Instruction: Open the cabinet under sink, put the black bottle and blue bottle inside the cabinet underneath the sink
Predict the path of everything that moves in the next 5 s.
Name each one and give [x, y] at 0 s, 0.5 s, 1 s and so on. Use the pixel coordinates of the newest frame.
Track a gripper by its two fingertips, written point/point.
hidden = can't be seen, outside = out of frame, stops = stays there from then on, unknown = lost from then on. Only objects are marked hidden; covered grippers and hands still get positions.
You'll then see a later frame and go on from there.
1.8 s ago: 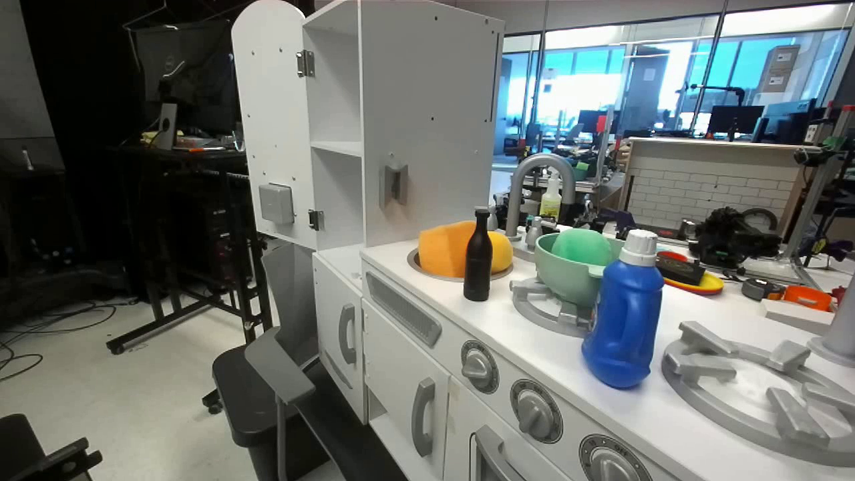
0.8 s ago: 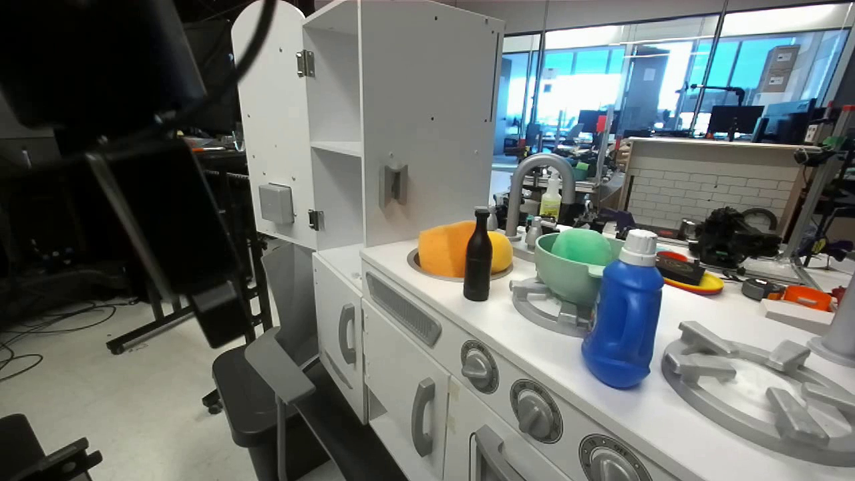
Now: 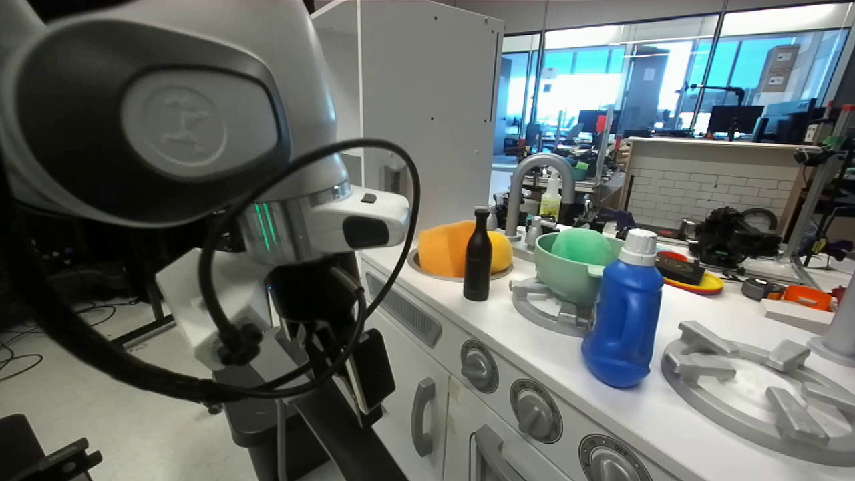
white cabinet door with gray handle: [405, 382] [405, 382] [405, 382] [405, 382] [405, 382] [405, 382] [405, 382] [402, 384] [382, 392] [342, 396] [313, 387]
gripper: [369, 419]/[323, 376] [392, 419]/[348, 387] [431, 432]/[384, 401] [434, 423]/[391, 395] [436, 423]/[392, 395] [428, 424]/[399, 406] [425, 423]/[416, 417] [419, 426]/[411, 420] [389, 436]/[382, 428] [312, 438]/[311, 428] [183, 422]/[183, 397]

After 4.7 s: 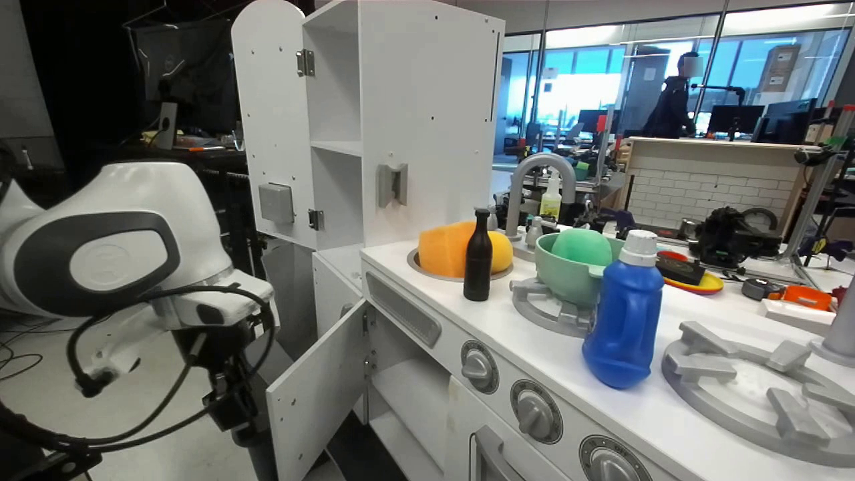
white cabinet door with gray handle: [319, 393] [307, 381] [297, 371] stops
gripper: [252, 437]/[252, 419] [143, 405]/[138, 380] [145, 300]/[125, 303] [271, 191]/[232, 209] [406, 211]/[350, 217] [451, 241]/[395, 239] [497, 268]/[434, 263] [505, 282]/[443, 272] [507, 270]/[447, 260] [505, 271]/[448, 263] [498, 279]/[463, 273]

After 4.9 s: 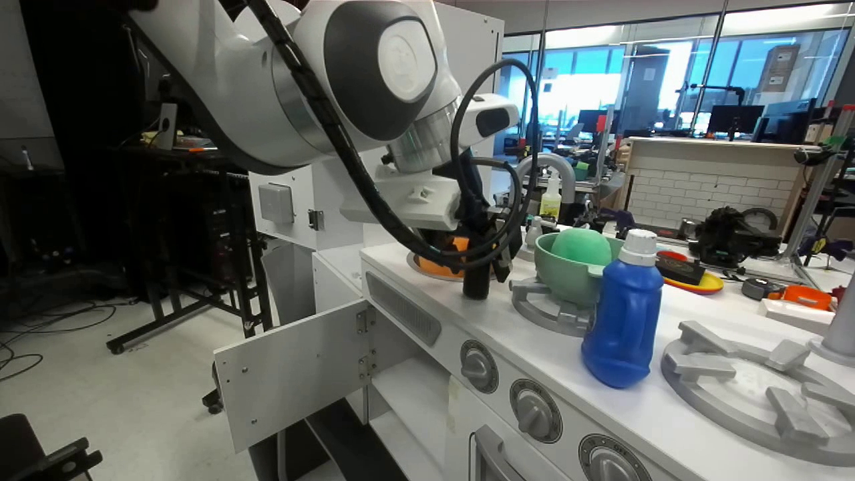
black bottle: [478, 258] [473, 254] [461, 253] [376, 285] [350, 338] [336, 390] [353, 428] [384, 411] [415, 389] [428, 394] [442, 393]
gripper: [502, 277]/[458, 271] [490, 281]/[472, 278] [478, 286]/[461, 284] [402, 324]/[381, 323] [343, 382]/[323, 381] [364, 402]/[348, 398] [374, 427]/[361, 424] [406, 421]/[395, 417] [433, 386]/[422, 383] [439, 408]/[428, 406] [459, 389]/[448, 388]

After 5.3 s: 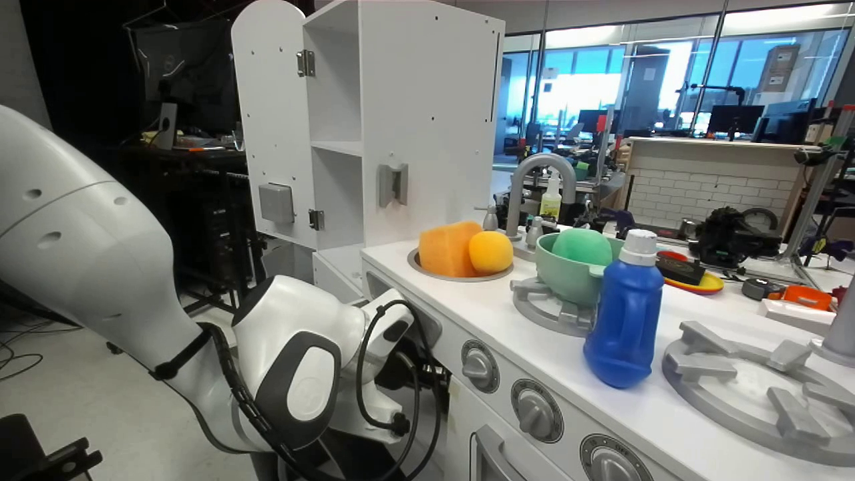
black bottle: [448, 391] [450, 397] [452, 408] [452, 408] [452, 408] [452, 408] hidden hidden hidden [454, 412] [457, 413]
gripper: [461, 389]/[451, 388] [466, 387]/[453, 387] [473, 385]/[439, 386] [461, 389]/[421, 394] [428, 397]/[379, 412] [416, 364]/[355, 383] [417, 267]/[346, 280] [466, 109]/[379, 139] [556, 185]/[445, 210] [684, 232]/[538, 249] [733, 280]/[581, 278]

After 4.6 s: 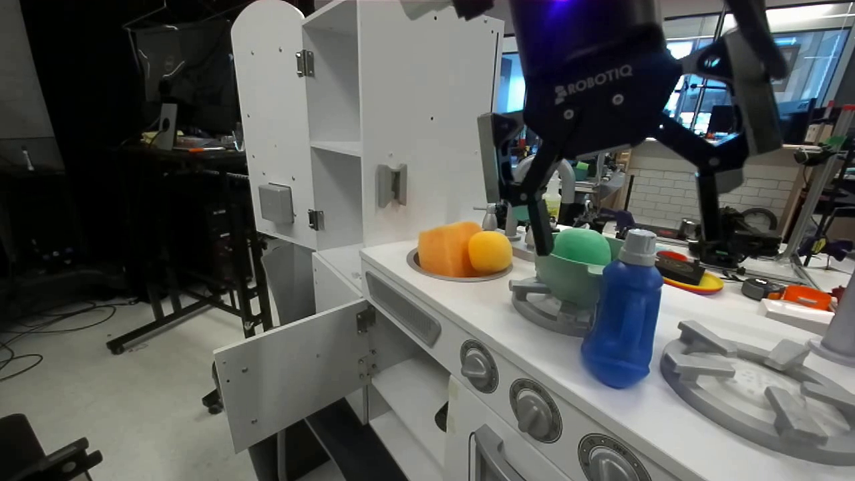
blue detergent bottle: [624, 314] [624, 314] [624, 314] [624, 314] [624, 314] [619, 317] [583, 323] [431, 328] [321, 353] [311, 375] [342, 366]
gripper: [703, 238]/[551, 252] [733, 291]/[584, 285] [705, 326]/[573, 308] [700, 325]/[574, 307] [673, 317]/[586, 304] [654, 316]/[595, 307] [628, 328]/[565, 319] [452, 321]/[396, 321] [345, 350]/[290, 356] [332, 368]/[290, 374] [395, 321]/[362, 330]

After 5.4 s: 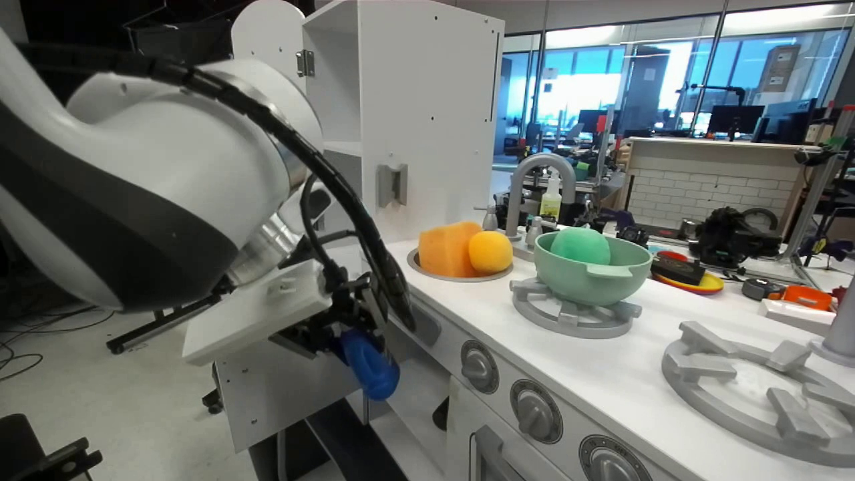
blue detergent bottle: [367, 358] [349, 428] [374, 393] [405, 389] [422, 389] [432, 388] [440, 387] stops
gripper: [383, 342]/[355, 355] [361, 414]/[334, 430] [386, 376]/[365, 391] [414, 377]/[396, 390] [431, 372]/[414, 384] [441, 369]/[426, 381] [445, 359]/[420, 379] [439, 351]/[412, 373] [417, 349]/[386, 372] [396, 356]/[356, 383] [381, 340]/[323, 368]

